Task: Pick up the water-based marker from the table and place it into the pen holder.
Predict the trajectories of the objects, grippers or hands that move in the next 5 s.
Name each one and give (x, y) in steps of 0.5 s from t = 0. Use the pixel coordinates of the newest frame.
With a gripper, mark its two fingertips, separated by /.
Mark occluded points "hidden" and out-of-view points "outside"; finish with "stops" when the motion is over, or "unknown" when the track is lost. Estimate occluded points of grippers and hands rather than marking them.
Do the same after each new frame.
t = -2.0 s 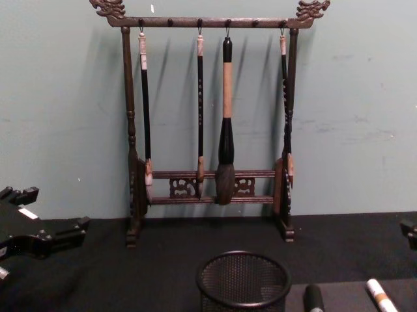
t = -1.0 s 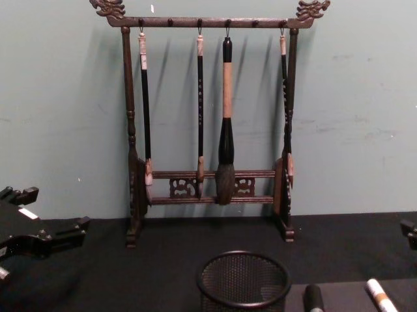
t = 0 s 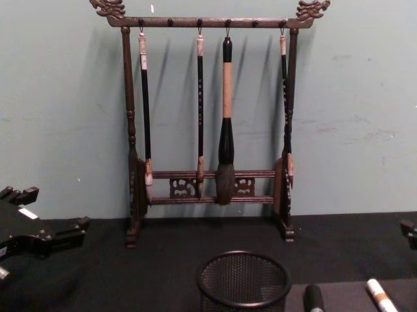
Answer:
robot's right gripper: (407, 226)/outside (402, 232)/outside (386, 259)/outside (370, 277)/outside (362, 292)/(412, 275) (360, 299)/(409, 282) (358, 307)/(407, 290) (358, 311)/(407, 293) stops

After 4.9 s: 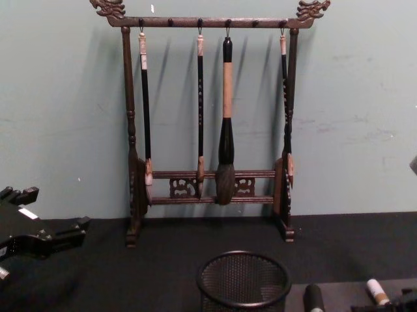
white marker with gold band: (393, 311) (393, 311) (393, 311) (393, 305) (386, 265) (369, 192) (316, 191) (262, 191) (233, 205) (226, 220) (225, 224)
robot's right gripper: outside/(408, 295) (363, 311)/(403, 296) (375, 307)/(392, 301) (380, 304)/(389, 301) (370, 245)/(379, 242) (346, 166)/(355, 163) (286, 149)/(295, 146) (236, 157)/(244, 154) (210, 180)/(219, 177) (203, 196)/(212, 192) (204, 199)/(212, 195)

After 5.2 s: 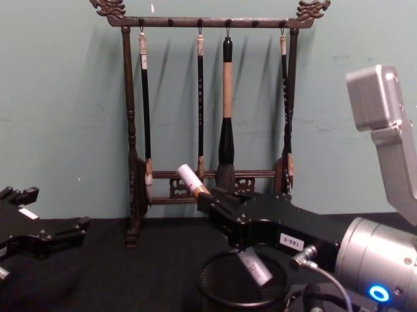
white marker with gold band: (225, 225) (234, 248) (243, 272) stops
robot's right gripper: (203, 199)/(212, 195) (190, 203)/(221, 189) (189, 181)/(235, 162) (256, 143)/(304, 129) (334, 211)/(383, 195) (320, 269)/(369, 251) (304, 291)/(353, 273) (291, 302)/(340, 282) (291, 309)/(340, 289) outside/(339, 296) outside/(339, 296)

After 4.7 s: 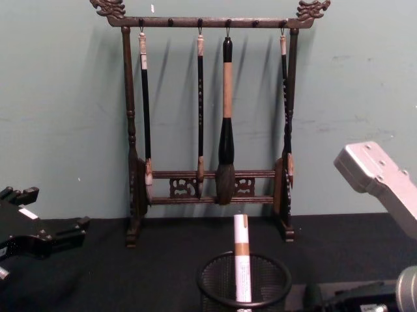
black and silver marker: (317, 311) (317, 311) (320, 311) (320, 304) (325, 256) (316, 212) (282, 213) (248, 214) (237, 225) (237, 233) (235, 253)
robot's right gripper: outside/(340, 297) outside/(334, 298) (306, 309)/(325, 301) (310, 308)/(322, 302) (306, 228)/(318, 223) (293, 170)/(305, 167) (252, 166)/(265, 163) (227, 183)/(239, 178) (214, 193)/(227, 189) (214, 202)/(226, 197) (204, 203)/(232, 193)

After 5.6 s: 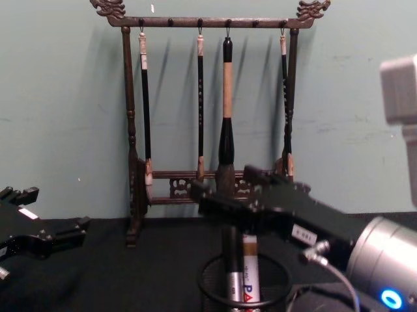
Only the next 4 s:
robot's right gripper: (194, 192)/(246, 175) (257, 135)/(308, 124) (330, 170)/(381, 157) (351, 238)/(401, 216) (351, 255)/(401, 232) stops

